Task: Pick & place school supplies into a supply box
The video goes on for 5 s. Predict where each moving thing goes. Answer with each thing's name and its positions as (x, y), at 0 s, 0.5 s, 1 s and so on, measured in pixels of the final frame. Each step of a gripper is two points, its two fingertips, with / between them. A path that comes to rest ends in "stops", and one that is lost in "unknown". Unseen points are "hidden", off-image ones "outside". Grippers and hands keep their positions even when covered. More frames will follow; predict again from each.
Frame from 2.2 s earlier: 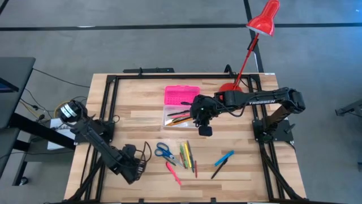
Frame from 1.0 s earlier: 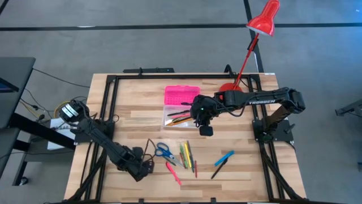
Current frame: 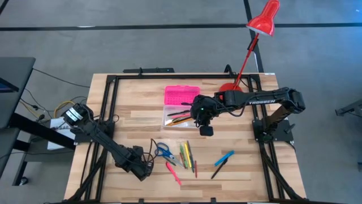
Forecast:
robot's left gripper: (133, 167)/(141, 169) (134, 167)/(139, 169) (135, 167)/(138, 168) (138, 165)/(138, 166) (139, 164)/(139, 166) (138, 165)/(138, 166) (139, 158)/(139, 158) (158, 130)/(158, 130) (176, 112)/(176, 113) (175, 113)/(175, 114) (175, 114)/(176, 119)
robot's right gripper: (195, 123)/(194, 120) (194, 123)/(194, 120) (194, 123)/(194, 120) (194, 123)/(194, 120) (194, 125)/(194, 123) (195, 128)/(194, 125) (198, 128)/(197, 125) (203, 129)/(203, 127) (204, 132)/(204, 129) (205, 134)/(205, 131) (211, 136)/(211, 133)

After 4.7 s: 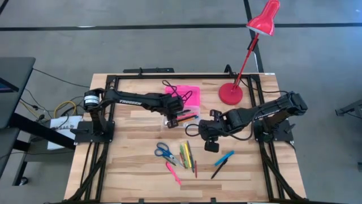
blue marker: (224, 158) (224, 158) (224, 158) (224, 158) (224, 158) (222, 156) (221, 154) (216, 145) (208, 129) (196, 116) (183, 116)
robot's left gripper: (175, 111)/(176, 115) (174, 116)/(175, 121) (167, 115)/(168, 120) (158, 126)/(160, 131) (157, 127)/(160, 132) (156, 128)/(159, 133) (154, 127)/(156, 132) (149, 124)/(152, 129) (148, 121)/(150, 126) (147, 123)/(150, 128) (142, 129)/(146, 133)
robot's right gripper: (205, 134)/(206, 131) (221, 143)/(221, 140) (224, 157)/(223, 154) (228, 157)/(227, 155) (225, 158)/(224, 155) (227, 159)/(226, 156) (224, 155)/(224, 153) (222, 150)/(222, 149) (218, 136)/(218, 135) (198, 117)/(198, 116) (186, 117)/(186, 115)

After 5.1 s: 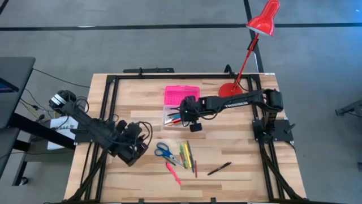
robot's left gripper: (141, 131)/(145, 135) (141, 132)/(144, 135) (141, 132)/(144, 136) (141, 132)/(145, 136) (145, 135)/(148, 140) (153, 137)/(154, 142) (160, 138)/(160, 143) (162, 149)/(161, 154) (163, 148)/(161, 153) (163, 148)/(162, 153) (160, 147)/(159, 151)
robot's right gripper: (186, 116)/(186, 115) (186, 114)/(186, 112) (183, 114)/(183, 112) (183, 116)/(183, 112) (187, 117)/(186, 111) (200, 120)/(200, 115) (211, 129)/(212, 124) (215, 135)/(216, 130) (220, 138)/(222, 133) stops

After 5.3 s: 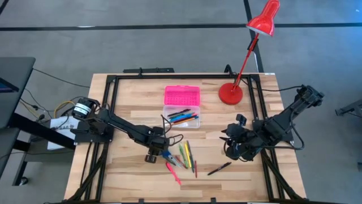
blue-handled scissors: (167, 155) (167, 154) (167, 153) (167, 152) (167, 152) (166, 151) (167, 150) (176, 123) (180, 111) stops
robot's left gripper: (160, 145)/(159, 150) (156, 141)/(155, 146) (155, 143)/(154, 146) (155, 143)/(154, 146) (156, 143)/(155, 146) (156, 144)/(156, 147) (157, 143)/(157, 146) (165, 123)/(166, 126) (172, 113)/(173, 115) stops
robot's right gripper: (220, 137)/(222, 132) (220, 137)/(222, 132) (220, 137)/(222, 132) (221, 135)/(222, 130) (221, 135)/(222, 130) (221, 134)/(222, 129) (221, 133)/(222, 128) (220, 128)/(222, 123) (220, 125)/(222, 120) stops

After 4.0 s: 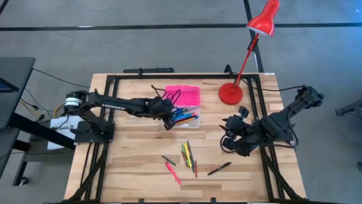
black pen: (219, 168) (219, 168) (219, 168) (219, 168) (219, 168) (219, 168) (219, 168) (218, 169) (217, 166) (217, 160) (216, 154)
robot's left gripper: (172, 113)/(173, 115) (169, 114)/(171, 116) (169, 114)/(171, 117) (169, 115)/(171, 119) (172, 115)/(174, 121) (171, 120)/(172, 126) (167, 126)/(168, 131) (165, 128)/(166, 134) (164, 130)/(166, 136) (161, 131)/(162, 137) (158, 133)/(160, 139)
robot's right gripper: (220, 125)/(222, 120) (220, 124)/(223, 119) (220, 124)/(223, 119) (220, 125)/(223, 120) (221, 157)/(221, 152) (224, 161)/(223, 156) (224, 170)/(222, 165) (221, 171)/(220, 166) (221, 168)/(220, 164) (220, 162)/(220, 162) (220, 157)/(221, 157)

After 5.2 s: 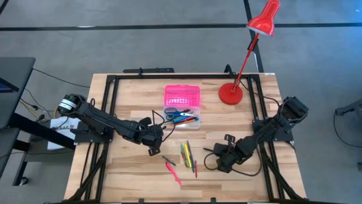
black pen: (215, 152) (205, 137) (195, 122) (189, 114) (187, 114) (186, 116) stops
robot's left gripper: (157, 134)/(159, 139) (157, 134)/(159, 139) (157, 134)/(159, 140) (153, 138)/(155, 143) (153, 138)/(156, 143) (153, 137)/(156, 142) (153, 137)/(156, 142) (160, 145)/(161, 151) (164, 151)/(165, 157) (160, 167)/(165, 169) (167, 175)/(172, 176)
robot's right gripper: (219, 154)/(219, 153) (208, 140)/(209, 140) (188, 119)/(188, 119) (188, 117)/(188, 117) (187, 114)/(187, 113) (186, 115)/(186, 113) (186, 116)/(186, 113) (196, 124)/(196, 121) (212, 136)/(212, 133) (221, 135)/(221, 132) (221, 133)/(221, 130)

